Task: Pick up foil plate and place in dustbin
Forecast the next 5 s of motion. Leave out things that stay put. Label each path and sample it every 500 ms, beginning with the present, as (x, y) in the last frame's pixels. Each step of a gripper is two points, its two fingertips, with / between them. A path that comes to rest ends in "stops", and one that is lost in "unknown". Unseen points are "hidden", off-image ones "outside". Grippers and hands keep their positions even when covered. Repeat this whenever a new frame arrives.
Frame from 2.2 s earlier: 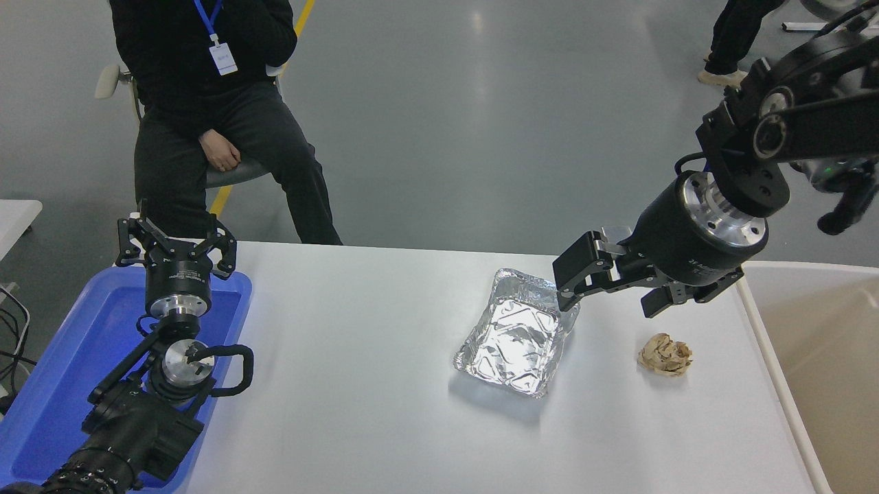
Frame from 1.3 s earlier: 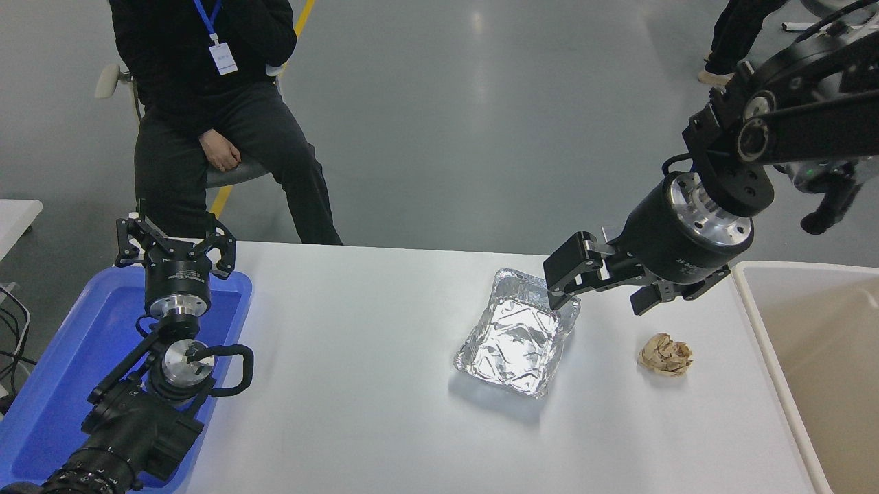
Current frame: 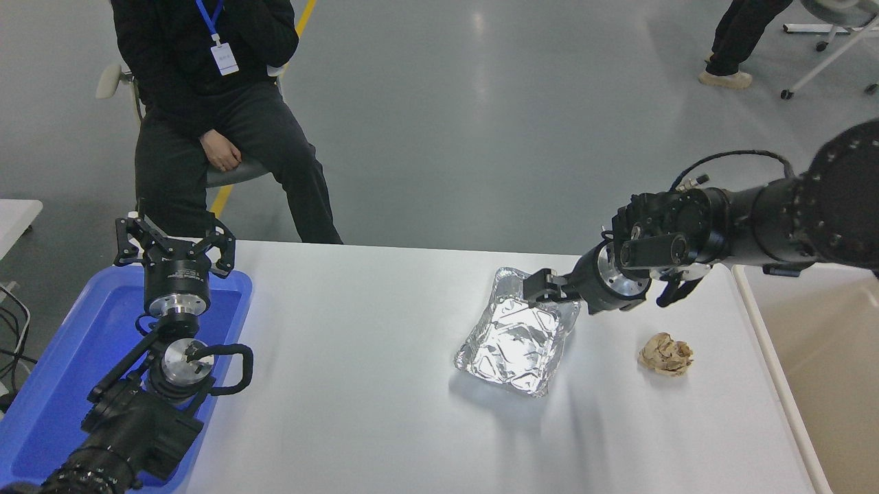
aluminium foil tray: (518, 333) (518, 333) (518, 333) (518, 333) (518, 333) (518, 333) (519, 338) (522, 327) (534, 279) (594, 209) (727, 108)
robot's right gripper: (536, 300)/(591, 307) (545, 313)/(596, 321) (556, 326)/(605, 335) (556, 326)/(604, 336) (556, 331)/(598, 341) (553, 336)/(587, 346) (566, 348)/(566, 348) (552, 329)/(552, 329) (575, 267)/(575, 267) (630, 202)/(630, 202) (806, 76)/(806, 76)

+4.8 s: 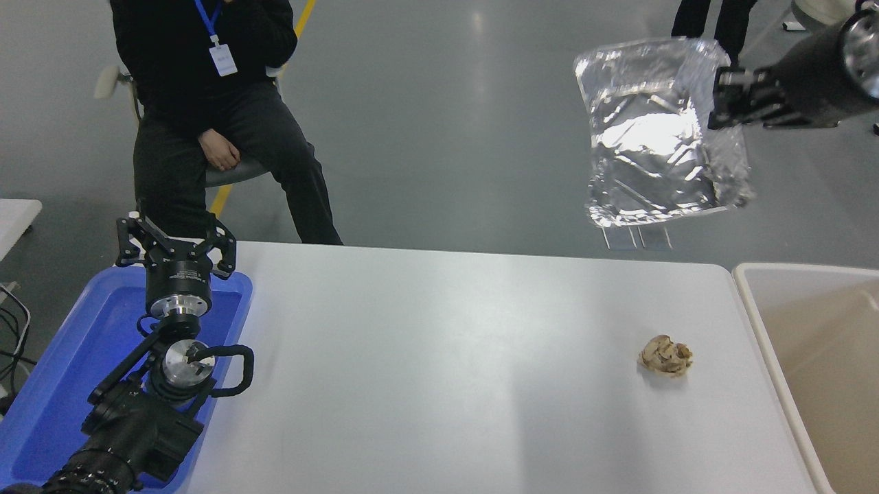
aluminium foil tray: (661, 133) (839, 67) (878, 173) (872, 286) (842, 396) (810, 439) hidden hidden hidden hidden hidden
robot's right gripper: (714, 128)/(714, 128) outside outside outside outside outside outside (824, 153)/(845, 208) (772, 151)/(815, 196) (718, 144)/(778, 174) (625, 196)/(694, 202)

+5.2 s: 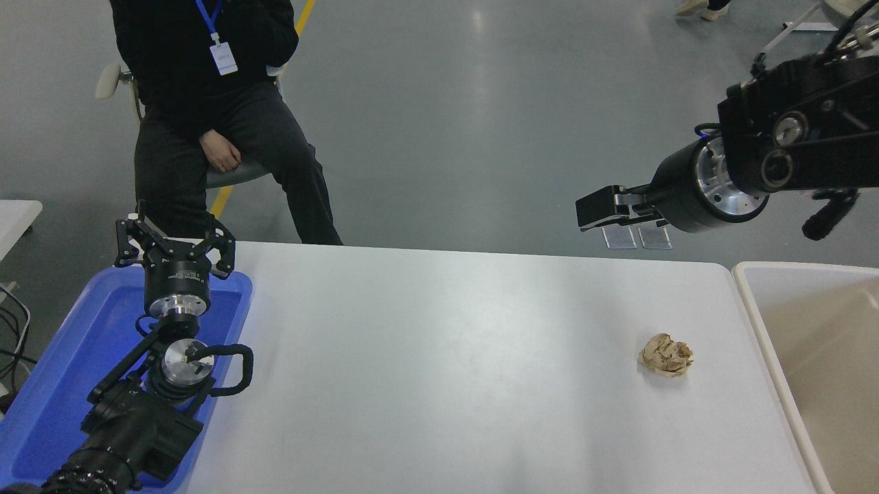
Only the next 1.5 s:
robot's right gripper: (587, 223)/(656, 219) (521, 301)/(592, 290) (520, 287)/(593, 291) (565, 309)/(642, 311)

